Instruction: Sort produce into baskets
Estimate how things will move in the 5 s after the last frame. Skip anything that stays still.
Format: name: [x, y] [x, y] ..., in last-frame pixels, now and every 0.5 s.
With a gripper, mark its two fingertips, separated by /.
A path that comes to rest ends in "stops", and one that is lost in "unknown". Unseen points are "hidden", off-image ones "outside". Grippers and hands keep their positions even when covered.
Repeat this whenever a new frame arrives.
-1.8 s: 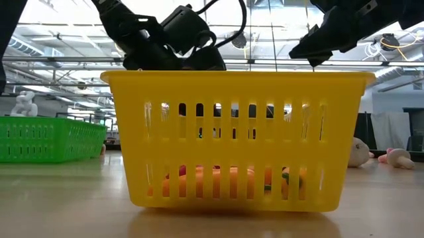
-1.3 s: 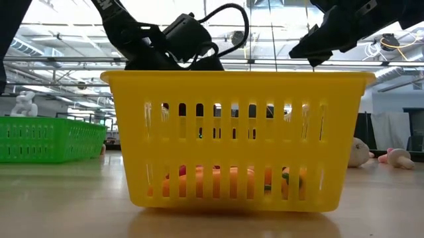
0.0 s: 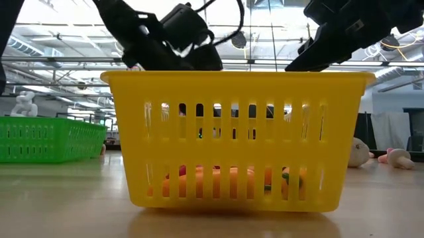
white garlic bulb: hidden hidden [101, 108] [86, 121] hidden hidden hidden hidden hidden hidden hidden
robot's left gripper: [224, 128]/[224, 128] [170, 100]/[170, 100] [111, 99]/[111, 99] [92, 114]/[92, 114] [90, 115]/[90, 115] [91, 113]/[90, 112] [151, 72]/[151, 71] [153, 78]/[151, 74] stops
robot's right gripper: [287, 71]/[285, 72] [285, 68]/[283, 70] [272, 87]/[271, 88] [266, 87]/[265, 88] [266, 87]/[265, 88] [270, 92]/[269, 93] [319, 84]/[320, 85] [322, 112]/[330, 111] [322, 144]/[333, 139] [331, 153]/[340, 148] [340, 160]/[346, 157]

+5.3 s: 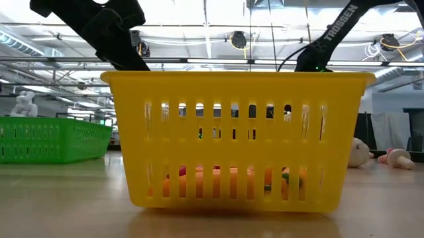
white garlic bulb: hidden hidden hidden hidden [201, 13] [201, 13] [201, 14] [201, 16] [200, 16] [175, 30] [105, 64]
robot's left gripper: [153, 79]/[151, 75] [157, 75]/[155, 70] [168, 58]/[167, 52] [185, 2]/outside [194, 7]/[194, 6] [198, 7]/[198, 10] [205, 8]/[207, 12] [205, 9]/[207, 14] [205, 10]/[207, 14] [193, 17]/[194, 21] [104, 76]/[100, 71]
robot's right gripper: [338, 157]/[342, 156] [307, 141]/[311, 142] [219, 64]/[220, 73] [195, 6]/[193, 18] [193, 4]/[192, 16] [192, 5]/[192, 16] [193, 5]/[192, 17] [193, 8]/[193, 19] [193, 7]/[193, 20] [205, 20]/[204, 47] [209, 46]/[211, 67]

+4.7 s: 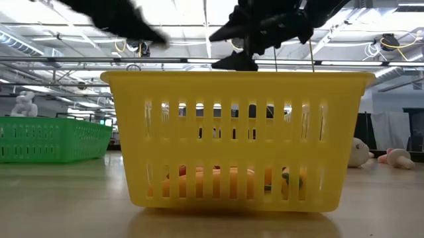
white garlic bulb: [159, 39] [68, 81] [70, 100] [72, 112] hidden hidden hidden hidden hidden hidden hidden
robot's left gripper: [166, 41]/[165, 41] [75, 90]/[72, 85] [71, 110]/[66, 108] [79, 115]/[70, 116] [122, 81]/[118, 79] [186, 75]/[181, 71] [207, 76]/[203, 73] [210, 73]/[205, 72] [211, 75]/[208, 74] [214, 72]/[212, 70] [213, 73]/[211, 70]
robot's right gripper: [209, 42]/[211, 66] [207, 53]/[209, 73] [206, 67]/[211, 78] [208, 69]/[212, 79] [212, 74]/[216, 83] [244, 103]/[250, 106] [336, 104]/[336, 110] outside outside outside outside

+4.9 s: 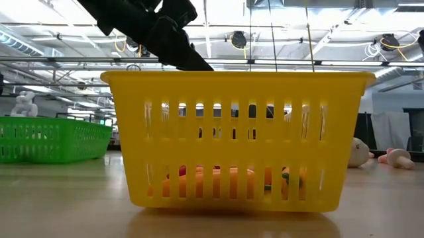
white garlic bulb: hidden hidden hidden hidden [335, 69] [280, 63] [270, 61] [259, 55] [255, 53] [253, 55] [252, 56]
robot's left gripper: [213, 72]/[211, 70] [212, 73]/[210, 71] [211, 75]/[209, 73] [212, 74]/[210, 71] [237, 46]/[232, 31] [246, 59]/[246, 48] [250, 61]/[251, 47] [260, 51]/[263, 33] [260, 57]/[264, 40] [260, 56]/[263, 44] [260, 56]/[262, 49]
robot's right gripper: outside outside outside outside [337, 61]/[337, 61] [292, 59]/[292, 59] [283, 58]/[283, 58] [269, 50]/[269, 50] [265, 48]/[265, 48] stops

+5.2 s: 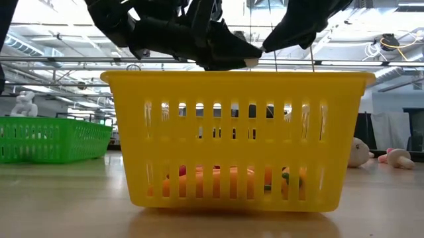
white garlic bulb: [251, 56] [173, 80] [92, 97] [74, 111] [74, 113] hidden hidden hidden hidden hidden hidden
robot's left gripper: [257, 58]/[259, 52] [172, 95]/[169, 91] [85, 111]/[82, 109] [77, 121]/[74, 119] [76, 123]/[71, 122] [86, 114]/[81, 109] [151, 98]/[148, 91] [165, 94]/[168, 92] [182, 106]/[187, 102] [231, 118]/[241, 117] [231, 136]/[241, 141]
robot's right gripper: [264, 49]/[264, 52] [269, 53]/[269, 60] [257, 59]/[258, 64] [243, 65]/[246, 69] [249, 72]/[251, 75] [252, 74]/[253, 77] [264, 85]/[267, 88] [282, 91]/[283, 93] [286, 94]/[286, 94] [294, 99]/[294, 98] [303, 103]/[304, 100]

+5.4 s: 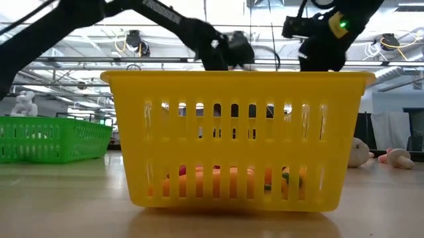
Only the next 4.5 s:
robot's left gripper: [232, 123]/[242, 126] [175, 99]/[183, 101] [161, 99]/[168, 99] [156, 110]/[161, 111] [160, 106]/[164, 107] [161, 106]/[165, 106] [162, 105]/[167, 105] [177, 90]/[179, 90] [206, 28]/[203, 25] [214, 27]/[210, 33]
robot's right gripper: [290, 100]/[292, 96] [244, 94]/[252, 100] [232, 110]/[242, 114] [230, 136]/[242, 138] [233, 145]/[245, 146] [232, 153]/[244, 154] [233, 153]/[240, 153] [221, 98]/[225, 104] [219, 40]/[215, 54] [219, 35]/[214, 49]

